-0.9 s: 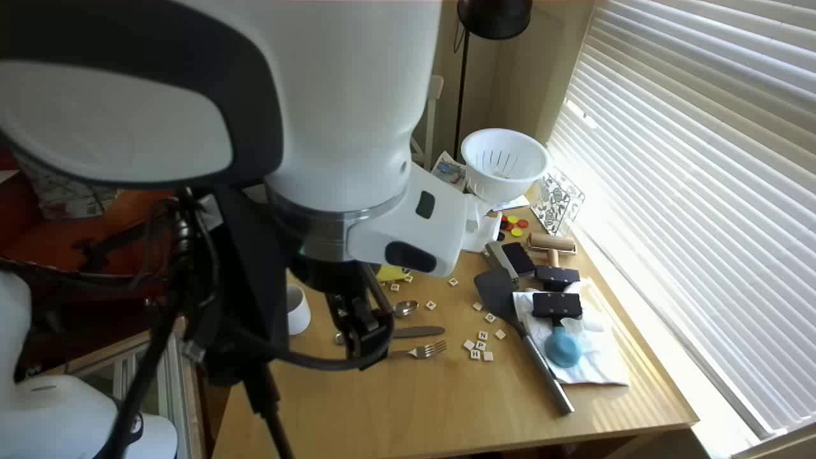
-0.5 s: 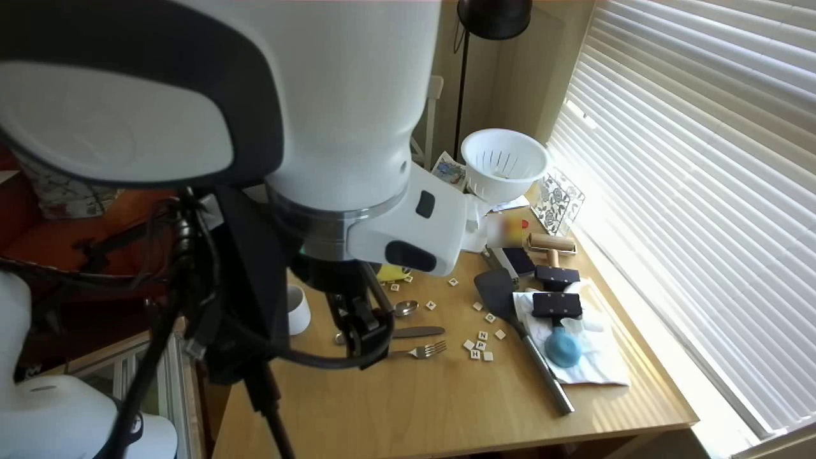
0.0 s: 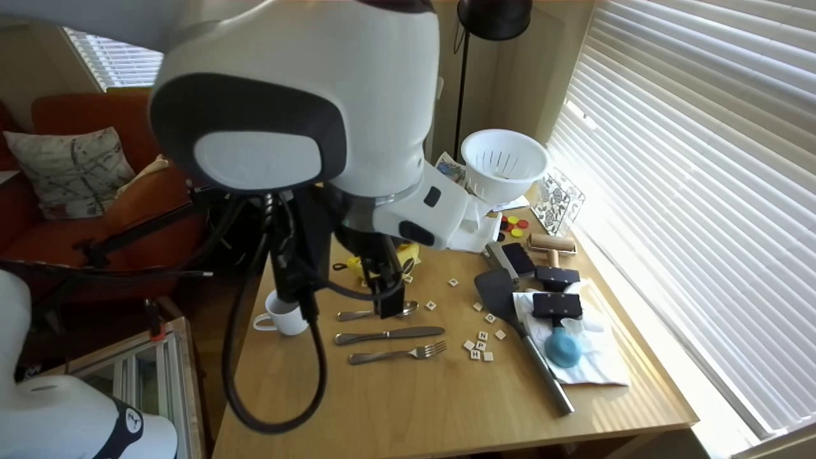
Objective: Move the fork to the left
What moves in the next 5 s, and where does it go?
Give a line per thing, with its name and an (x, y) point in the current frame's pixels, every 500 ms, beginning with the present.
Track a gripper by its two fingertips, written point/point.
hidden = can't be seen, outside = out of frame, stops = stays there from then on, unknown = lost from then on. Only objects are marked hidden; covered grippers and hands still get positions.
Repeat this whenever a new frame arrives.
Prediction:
silver fork: (403, 353) (403, 353) (403, 353) (403, 353) (403, 353) (403, 353) (403, 353) (403, 353) (402, 353) (397, 336) (384, 287)
gripper: (383, 311)/(364, 259) (424, 306)/(418, 259) (418, 324)/(413, 280) (397, 334)/(394, 294) (401, 347)/(399, 309) (406, 370)/(401, 330) (399, 371)/(395, 332) (398, 369)/(395, 341) (398, 365)/(396, 347) (397, 357)/(397, 353) (383, 304)/(382, 300)

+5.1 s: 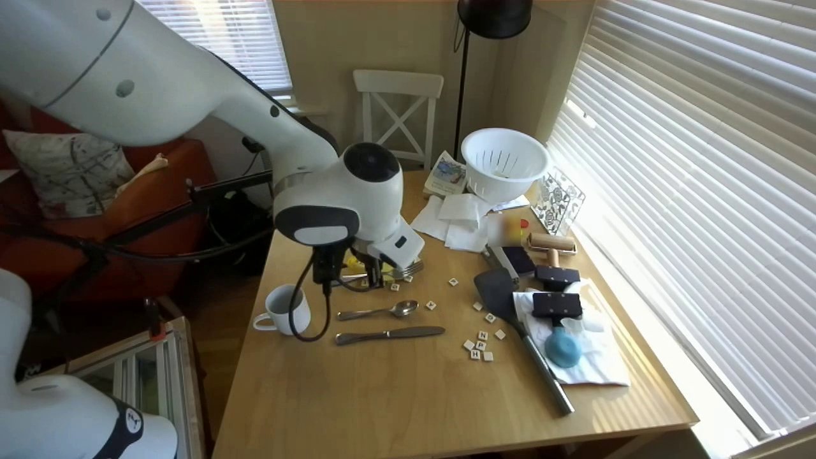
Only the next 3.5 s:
silver fork: (380, 274) (367, 265) (369, 270) (377, 285) (381, 295) stops
gripper: (374, 281)/(374, 277) (362, 255)/(361, 252) (373, 271)/(372, 268) (380, 289)/(380, 286) (383, 299)/(383, 296) (380, 300)/(380, 296) stops

